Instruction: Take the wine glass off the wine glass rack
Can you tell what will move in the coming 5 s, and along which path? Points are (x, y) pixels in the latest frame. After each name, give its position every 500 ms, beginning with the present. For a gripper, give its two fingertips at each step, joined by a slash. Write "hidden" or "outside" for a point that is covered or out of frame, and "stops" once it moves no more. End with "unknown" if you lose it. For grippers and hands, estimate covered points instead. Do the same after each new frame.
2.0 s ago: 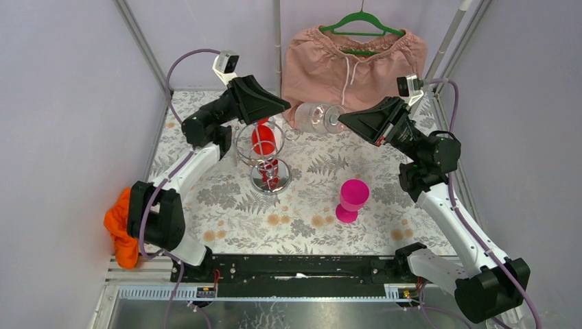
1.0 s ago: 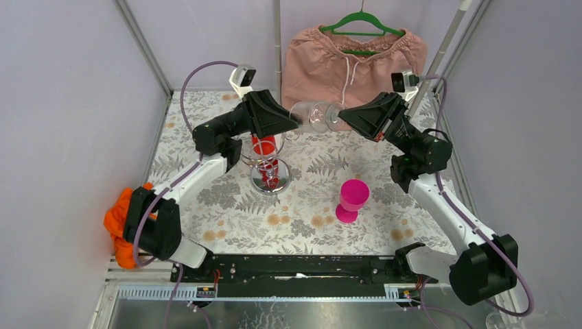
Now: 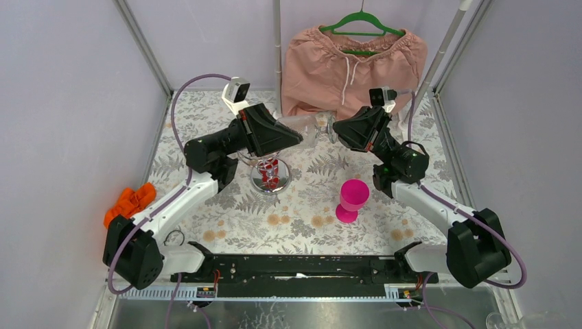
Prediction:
clear wine glass: (302, 130) (292, 138) (274, 130) (285, 145) hidden hidden hidden hidden hidden hidden hidden
robot's left gripper: (303, 136)/(301, 137) (296, 145)/(295, 145) (285, 126)/(285, 126) (297, 149)/(299, 149) (321, 176)/(323, 177) (312, 204)/(313, 205) (311, 217)/(312, 218) (310, 221)/(311, 222) (304, 217)/(305, 218) stops
robot's right gripper: (331, 123)/(329, 123) (331, 128)/(319, 128) (333, 127)/(327, 127) (376, 122)/(393, 128) (382, 132)/(405, 139) (386, 135)/(410, 143) stops

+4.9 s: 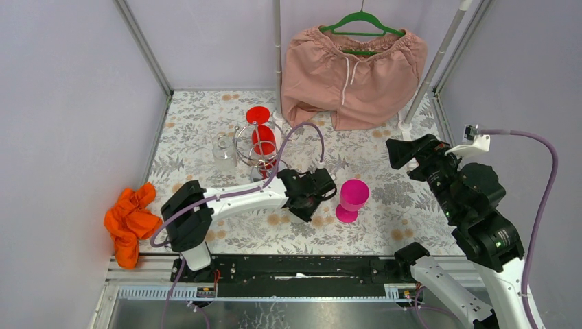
robot's left gripper: (303, 217)/(306, 219) (299, 210)/(308, 215) (304, 182)/(314, 186) (253, 150)/(262, 150) (225, 123)/(229, 123) (253, 54)/(261, 53) (232, 39)/(238, 36) (205, 55)/(205, 53) (203, 79)/(203, 77) (205, 103)/(205, 102) (207, 121)/(207, 121)
robot's right gripper: (388, 139)/(413, 147) (386, 140)/(411, 148) (379, 138)/(404, 146) (364, 135)/(388, 142) (315, 115)/(336, 119) (287, 106)/(298, 109) (276, 106)/(283, 110) (273, 106)/(279, 109) (267, 111)/(272, 115) (264, 113)/(268, 115) (264, 114)/(266, 116)

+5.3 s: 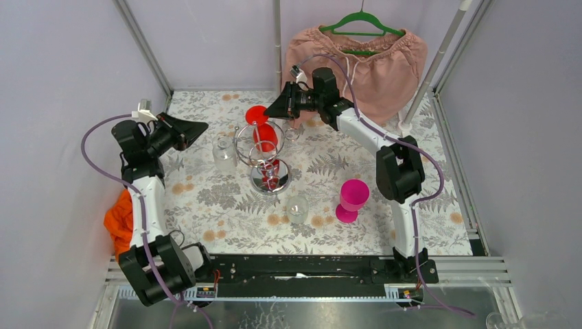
red wine glass: (263, 131) (257, 123) (254, 123) (252, 122) (250, 115) (256, 109) (266, 99) (286, 97) (311, 106) (321, 111) (306, 109)
robot's left gripper: (207, 123)/(207, 123) (207, 124)/(207, 124) (208, 126)/(208, 125) (209, 128)/(209, 127) (209, 129)/(209, 128) (209, 129)/(209, 129) (209, 129)/(209, 129) (209, 130)/(210, 130) (207, 128)/(207, 128) (205, 105)/(205, 104) (233, 85)/(232, 85)
robot's right gripper: (264, 114)/(266, 115) (262, 109)/(262, 109) (262, 109)/(262, 109) (261, 106)/(261, 106) (259, 99)/(259, 99) (266, 96)/(266, 96) (275, 83)/(275, 83) (291, 86)/(291, 86) (323, 104)/(323, 104) (338, 119)/(338, 119) (334, 113)/(334, 113)

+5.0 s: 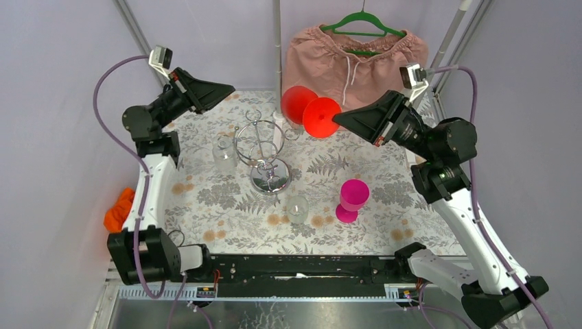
red wine glass: (307, 110) (290, 102) (287, 100) (287, 98) (284, 100) (275, 108) (258, 124) (253, 126) (249, 130) (237, 124) (216, 119)
robot's left gripper: (232, 85)/(231, 85) (248, 93)/(247, 93) (250, 99)/(249, 99) (251, 99)/(250, 100) (251, 101)/(250, 101) (250, 111)/(249, 112) (249, 133)/(247, 135) (248, 135)/(247, 136) (248, 139)/(248, 139) (239, 133)/(239, 133) (225, 121)/(225, 121)
robot's right gripper: (334, 115)/(334, 115) (322, 102)/(322, 102) (319, 98)/(319, 98) (322, 99)/(322, 99) (315, 99)/(315, 99) (319, 106)/(319, 106) (303, 117)/(303, 117) (298, 115)/(298, 115) (297, 117)/(286, 121) (298, 126)/(279, 135) (304, 135)/(296, 140)

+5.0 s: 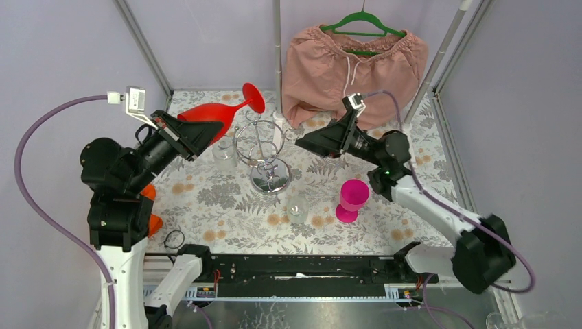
red wine glass: (216, 119) (206, 145) (194, 178) (195, 208) (200, 213) (208, 204) (219, 196) (237, 204) (247, 211) (251, 215) (252, 215)
robot's left gripper: (225, 121)/(225, 121) (217, 144)/(217, 144) (204, 176)/(204, 176) (208, 205)/(208, 205) (213, 213)/(213, 213) (221, 197)/(221, 197) (232, 192)/(232, 192) (254, 207)/(254, 207) (261, 216)/(261, 216) (266, 220)/(266, 220) (265, 220)/(265, 220)
robot's right gripper: (304, 135)/(296, 140) (315, 137)/(324, 136) (314, 139)/(326, 140) (315, 139)/(326, 140) (313, 143)/(325, 145) (309, 145)/(322, 148) (306, 146)/(320, 151) (306, 146)/(320, 150) (308, 147)/(322, 152) (310, 149)/(323, 154) (312, 149)/(325, 155)

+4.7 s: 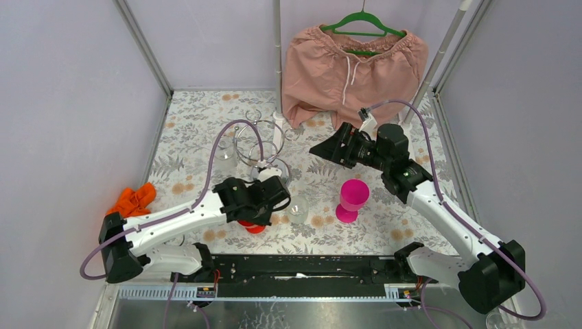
red wine glass: (253, 216) (251, 214) (241, 211) (241, 211) (243, 210) (243, 211) (241, 212) stops
robot's left gripper: (265, 221)/(265, 221) (263, 218)/(263, 218) (254, 214)/(254, 214) (253, 215)/(253, 215) (255, 214)/(255, 214) (251, 213)/(258, 214) (244, 216)/(253, 217) (241, 218)/(251, 219) (239, 215)/(251, 217) (238, 205)/(250, 206) (243, 176)/(253, 175)

